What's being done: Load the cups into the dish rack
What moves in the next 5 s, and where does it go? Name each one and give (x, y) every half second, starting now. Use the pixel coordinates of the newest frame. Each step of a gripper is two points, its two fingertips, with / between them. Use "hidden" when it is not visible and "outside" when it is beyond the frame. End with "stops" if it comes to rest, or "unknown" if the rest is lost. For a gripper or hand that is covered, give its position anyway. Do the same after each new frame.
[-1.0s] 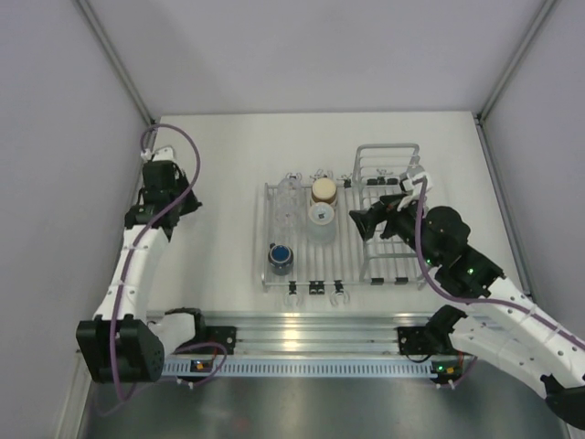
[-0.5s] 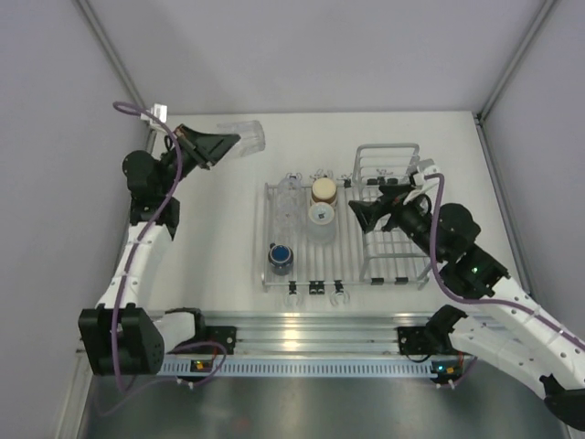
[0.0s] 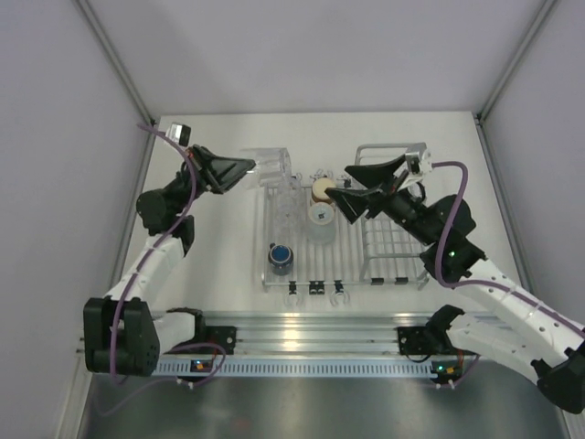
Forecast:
clear plastic cup: (266, 167) (301, 185) (305, 182) (310, 182) (312, 182) (314, 182) (325, 180) (338, 177) hidden hidden hidden
robot's left gripper: (254, 160)/(253, 160) (288, 183)/(288, 182) (294, 182)/(293, 182) (298, 182)/(298, 182) (301, 183)/(301, 182) (306, 185)/(298, 184) (295, 192)/(298, 198) (234, 190)/(251, 192) (207, 190)/(225, 190) stops
robot's right gripper: (327, 187)/(346, 167) (319, 189)/(331, 165) (315, 192)/(326, 168) (309, 194)/(319, 171) (308, 191)/(316, 174) (309, 192)/(319, 176) (319, 190)/(333, 174) (324, 190)/(346, 175) (307, 233)/(329, 216) (309, 251)/(331, 236) (305, 258)/(325, 243)

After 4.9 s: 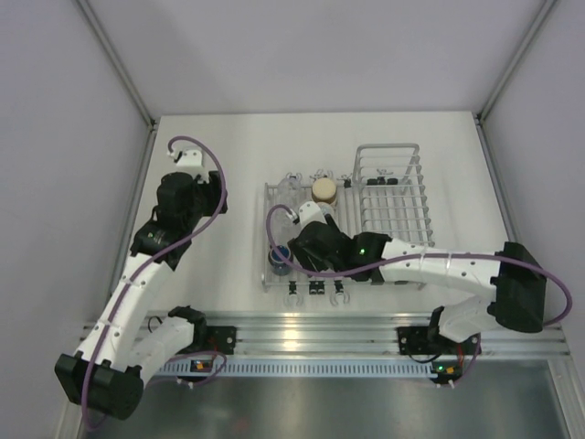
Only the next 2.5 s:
robot's right gripper: (305, 258)/(325, 243) (306, 258)/(325, 243) (305, 257)/(325, 242) (301, 260)/(328, 240) (315, 228)/(347, 208) (403, 183)/(447, 184)

